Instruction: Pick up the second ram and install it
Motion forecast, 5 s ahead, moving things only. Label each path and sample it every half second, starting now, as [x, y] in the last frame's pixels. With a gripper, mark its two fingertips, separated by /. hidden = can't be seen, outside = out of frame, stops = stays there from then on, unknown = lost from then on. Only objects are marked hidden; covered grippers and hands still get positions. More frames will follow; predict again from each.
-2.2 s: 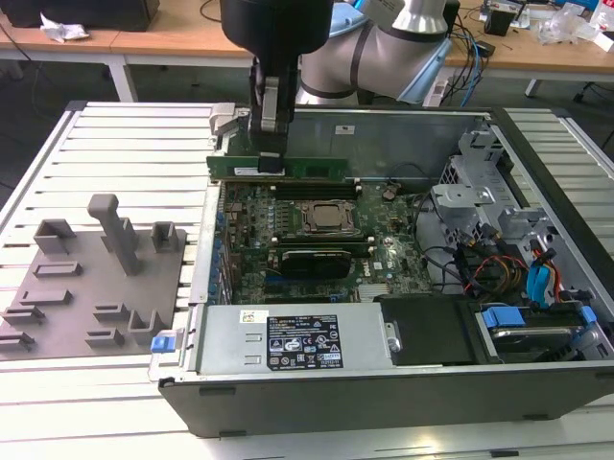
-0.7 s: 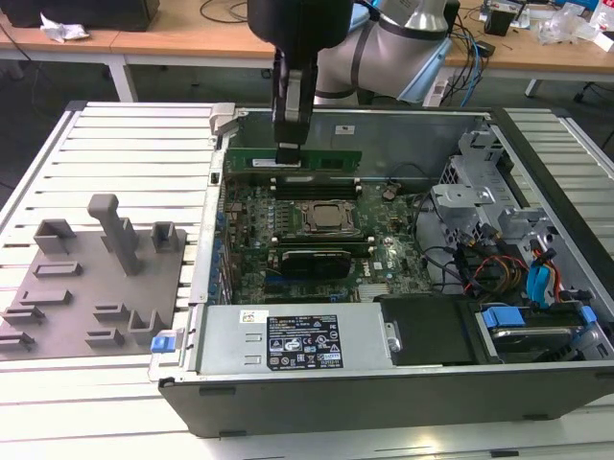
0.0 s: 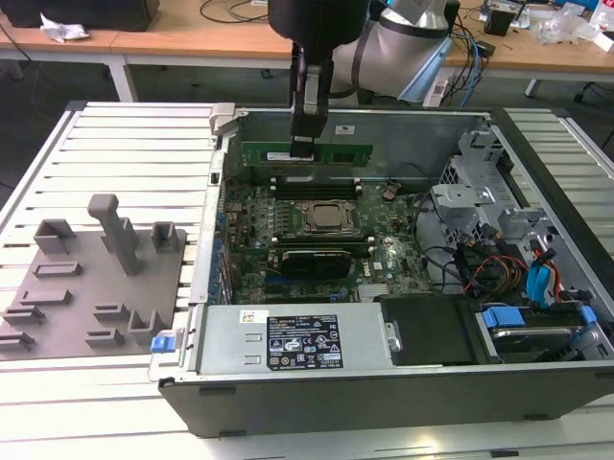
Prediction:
green RAM stick: [307, 154] [314, 155] [324, 159] [339, 161] [351, 162] [360, 164] [363, 165] [365, 166] [365, 167] stops
black two-finger gripper: [301, 157]/[301, 153] [308, 158]/[308, 154] [319, 162]/[319, 158] [334, 164]/[334, 160] [346, 166]/[346, 162] [357, 168]/[356, 164] [360, 168]/[359, 165] [360, 169]/[359, 166] [360, 171]/[359, 167] stops

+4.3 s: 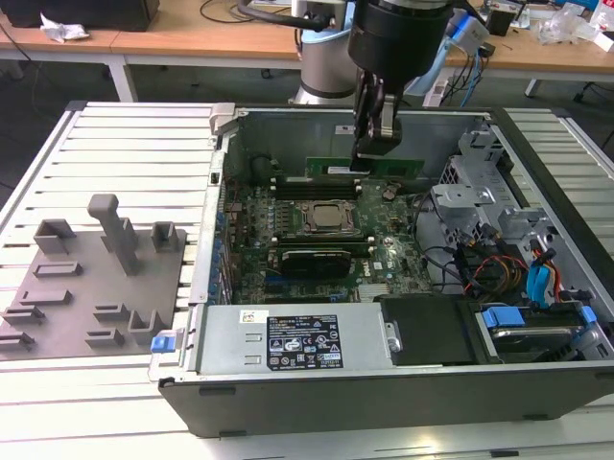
green RAM stick: [365, 168] [364, 170] [364, 173] [363, 175] [363, 177] [362, 180] [362, 182] [361, 184] [360, 186] [360, 188] [359, 191]
black two-finger gripper: [360, 172]/[359, 168] [359, 174]/[358, 170] [359, 176]/[358, 173] [358, 179]/[358, 175] [358, 181]/[357, 177] [357, 184]/[357, 180] [357, 186]/[356, 182] [356, 188]/[355, 184] [355, 191]/[355, 187] [355, 193]/[354, 189] [354, 196]/[353, 192]

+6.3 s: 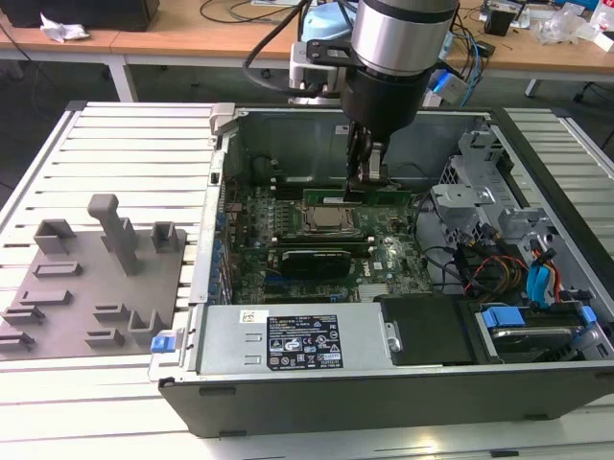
green RAM stick: [357, 197] [357, 200] [357, 202] [357, 205] [355, 202] [353, 202] [351, 204] [350, 208] [349, 214] [349, 217] [348, 220]
black two-finger gripper: [352, 202]/[351, 198] [352, 205]/[351, 201] [351, 207]/[350, 203] [351, 210]/[350, 206] [349, 206]/[348, 202] [348, 206]/[347, 202] [347, 208]/[346, 204] [346, 212]/[345, 208] [344, 218]/[343, 214] [344, 221]/[343, 217] [343, 224]/[342, 220]

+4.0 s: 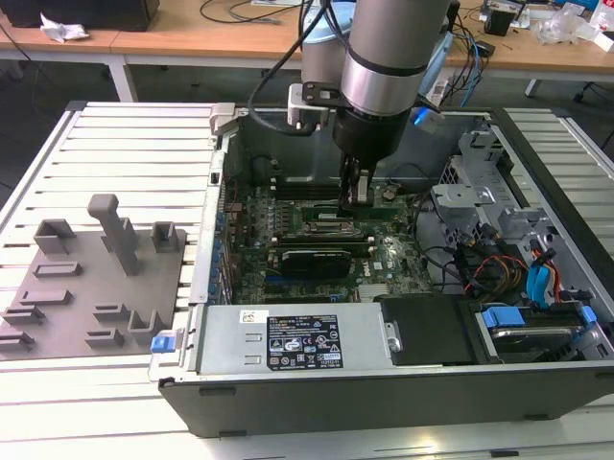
green RAM stick: [349, 214] [349, 217] [348, 220] [347, 223] [346, 227] [345, 231] [344, 233] [343, 236] [342, 238] [344, 233] [341, 229]
black two-finger gripper: [344, 218]/[343, 214] [344, 221]/[343, 217] [343, 224]/[342, 220] [342, 227]/[342, 223] [342, 231]/[341, 227] [341, 234]/[340, 230] [340, 237]/[339, 233] [340, 239]/[339, 236] [340, 241]/[339, 238] [341, 237]/[340, 233] [338, 233]/[337, 229]

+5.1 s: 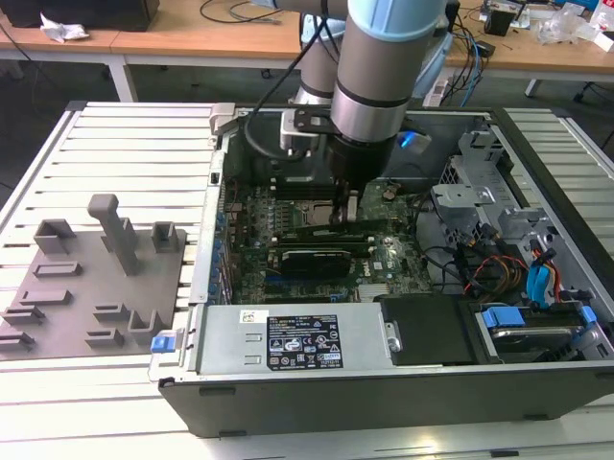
green RAM stick: [339, 229] [327, 228] [322, 228] [322, 228] [323, 229] [323, 230] [322, 231] [322, 232] stops
black two-finger gripper: [337, 232]/[336, 228] [323, 231]/[323, 227] stops

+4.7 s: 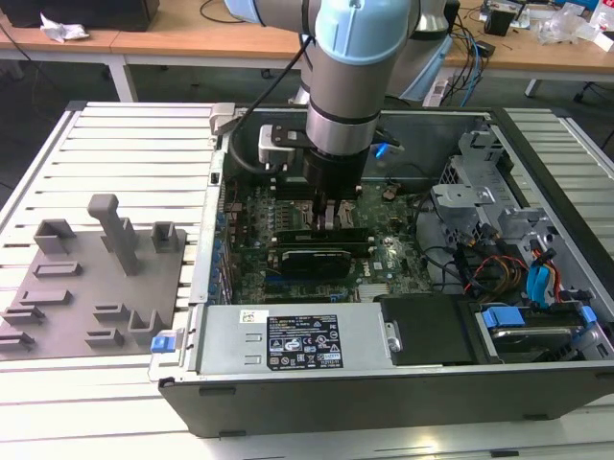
black two-finger gripper: [319, 239]/[319, 234] [320, 231]/[320, 226] [320, 224]/[320, 218] [321, 217]/[321, 210] [321, 210]/[321, 204] [321, 210]/[321, 205] [344, 215]/[343, 211] [366, 221]/[365, 217] [364, 223]/[363, 219] [362, 225]/[361, 222] [360, 228]/[359, 224]

